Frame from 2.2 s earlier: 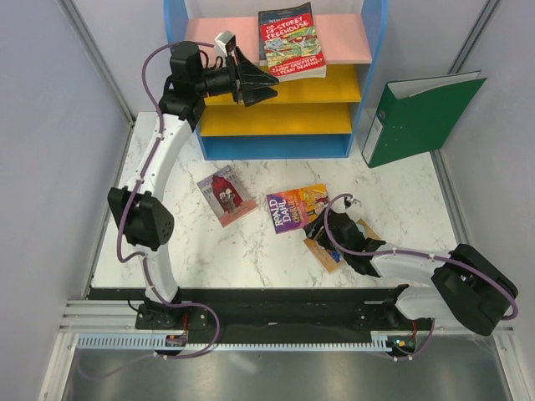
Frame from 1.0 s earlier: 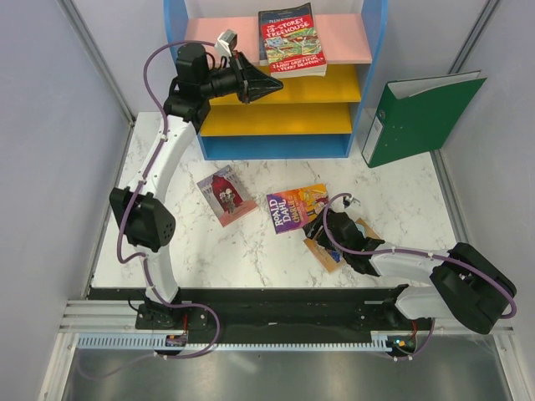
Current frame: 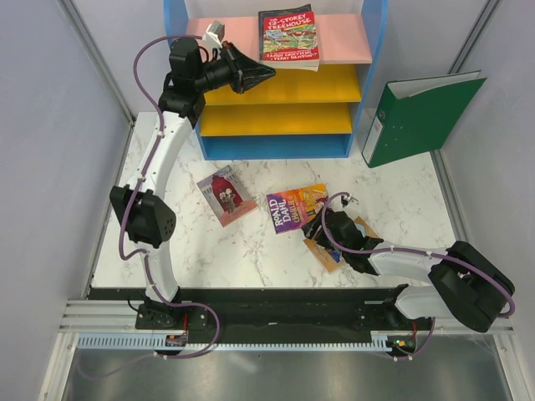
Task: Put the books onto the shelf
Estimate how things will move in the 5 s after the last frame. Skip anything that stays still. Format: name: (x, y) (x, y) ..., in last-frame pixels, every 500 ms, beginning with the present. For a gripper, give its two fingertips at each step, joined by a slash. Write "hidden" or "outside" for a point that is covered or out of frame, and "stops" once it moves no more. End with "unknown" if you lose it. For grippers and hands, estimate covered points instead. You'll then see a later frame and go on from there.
purple and orange Roald Dahl book: (299, 208) (299, 208) (299, 208) (299, 208) (299, 208) (299, 208) (299, 208) (299, 208) (297, 209) (289, 213) (281, 218)
robot's left gripper: (275, 71)/(275, 71) (276, 71)/(276, 71) (276, 68)/(277, 68) (277, 66)/(277, 65) (275, 103)/(277, 97) (253, 197)/(260, 193) (266, 236)/(274, 234) (271, 236)/(279, 233) (272, 237)/(280, 234) (271, 241)/(280, 237) (254, 221)/(262, 217)
robot's right gripper: (303, 227)/(318, 233) (303, 227)/(318, 233) (303, 226)/(317, 233) (302, 226)/(317, 233) (302, 226)/(317, 233) (302, 226)/(317, 233) (311, 216)/(330, 223) (311, 195)/(334, 203) (316, 197)/(338, 207) (297, 191)/(315, 198) (288, 237)/(309, 239)

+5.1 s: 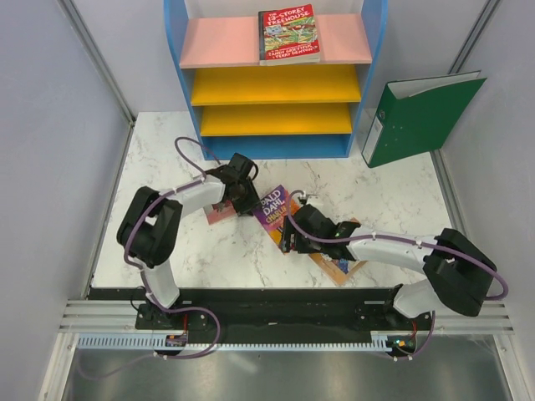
robot's left gripper: (254, 213)/(262, 209) (254, 198)/(262, 195) (263, 245)/(271, 242) (272, 241)/(279, 237) (265, 237)/(273, 232) (259, 234)/(267, 229) (255, 233)/(263, 228) (256, 232)/(264, 227) (257, 231)/(264, 227) (245, 239)/(260, 230) (256, 239)/(268, 231)
robot's right gripper: (281, 244)/(302, 245) (281, 232)/(305, 231) (297, 215)/(321, 216) (288, 222)/(309, 222) (286, 223)/(305, 223) (284, 225)/(300, 226) (284, 229)/(300, 231) (283, 231)/(295, 232) (287, 232)/(287, 232) stops

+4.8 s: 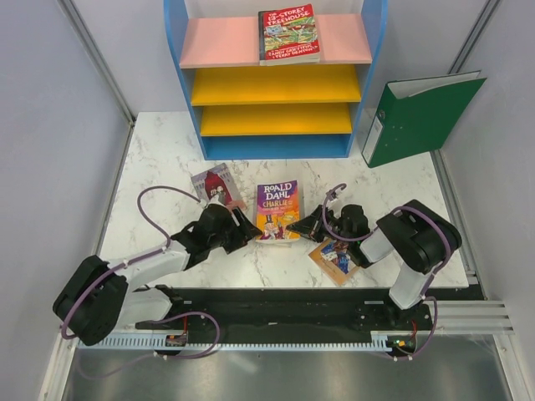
purple and orange Roald Dahl book: (278, 211) (276, 208) (274, 205) (288, 167) (291, 130) (313, 125) (322, 117) (318, 96) (315, 77) (316, 72) (315, 72)
robot's left gripper: (248, 241)/(261, 232) (271, 235)/(271, 235) (266, 223)/(266, 223) (272, 188)/(272, 187) (272, 151)/(272, 151) (293, 144)/(293, 143) (300, 138)/(300, 138) (299, 106)/(299, 106) (300, 93)/(300, 93) (301, 85)/(301, 83) (301, 89)/(301, 79)
robot's right gripper: (288, 228)/(288, 228) (291, 228)/(291, 229) (291, 220)/(296, 226) (303, 213)/(317, 218) (304, 218)/(319, 225) stops

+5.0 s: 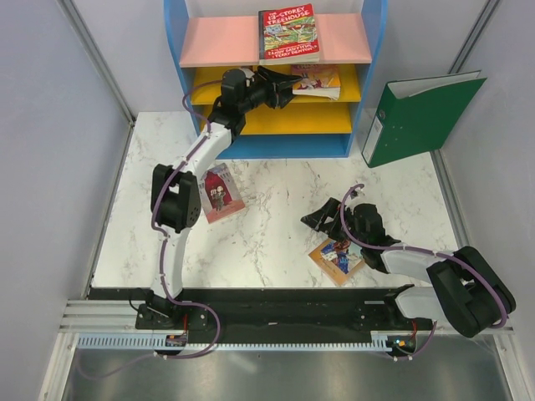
purple and orange Roald Dahl book: (315, 72) (312, 77) (308, 86) (306, 92) (306, 97) (316, 95) (328, 91) (336, 88) stops
robot's left gripper: (301, 89)/(301, 79) (298, 98)/(299, 86) (295, 111)/(297, 100) (288, 121)/(292, 111) (281, 132)/(286, 124) (288, 117)/(291, 109) (314, 107)/(318, 100) (329, 102)/(331, 94) (332, 110)/(335, 100) (328, 112)/(332, 102) (327, 113)/(331, 103)
robot's right gripper: (303, 219)/(318, 226) (303, 218)/(318, 226) (303, 218)/(318, 226) (303, 218)/(318, 226) (303, 218)/(318, 226) (303, 219)/(318, 226) (302, 219)/(318, 226) (302, 219)/(317, 226) (307, 209)/(326, 214) (317, 156)/(340, 159) (337, 137)/(337, 137)

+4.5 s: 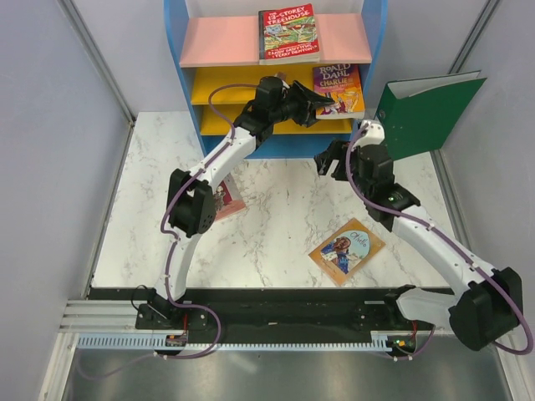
tan Othello book: (347, 251) (347, 251) (347, 251) (347, 251) (347, 251) (347, 251) (347, 251) (347, 251) (344, 245) (341, 238) (332, 224)
robot's left gripper: (328, 112)/(332, 102) (327, 113)/(331, 103) (327, 114)/(331, 104) (315, 129)/(320, 120) (301, 189)/(308, 184) (293, 245)/(304, 244) (340, 252)/(340, 252) (328, 262)/(328, 262) (320, 251)/(321, 252) (319, 248)/(323, 249) (282, 238)/(297, 236)
robot's right gripper: (317, 156)/(340, 159) (337, 137)/(337, 137) (333, 122)/(334, 122) (335, 112)/(336, 112) (335, 125)/(345, 126) (349, 197)/(374, 209) (359, 229)/(383, 245) (351, 254)/(372, 274) (343, 245)/(362, 263) (353, 241)/(353, 241) (343, 224)/(343, 224)

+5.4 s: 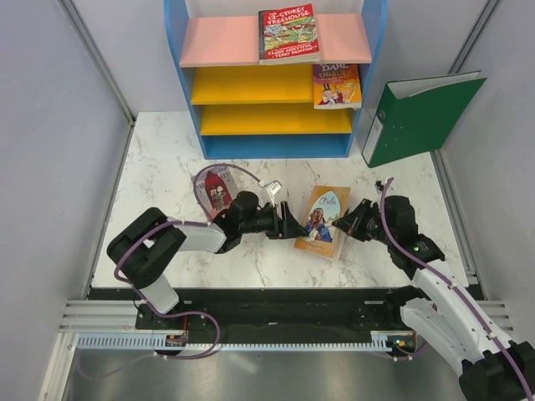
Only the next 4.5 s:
tan Othello book: (324, 221) (321, 216) (328, 212) (328, 213) (327, 213) (327, 212) (327, 209) (330, 206) (330, 193) (324, 147)
robot's left gripper: (298, 233)/(308, 233) (312, 232)/(312, 232) (311, 225)/(311, 225) (308, 224)/(308, 224) (307, 231)/(307, 231) (306, 238)/(308, 238) (317, 250)/(317, 250) (317, 243)/(320, 243) (320, 235)/(320, 235) (317, 179)/(317, 179)
robot's right gripper: (334, 223)/(334, 223) (324, 217)/(329, 219) (326, 225)/(338, 231) (325, 222)/(344, 227) (328, 220)/(329, 221) (328, 218)/(328, 218) (329, 214)/(330, 214) (332, 211)/(332, 211) (332, 206)/(340, 209) (341, 214)/(360, 220)

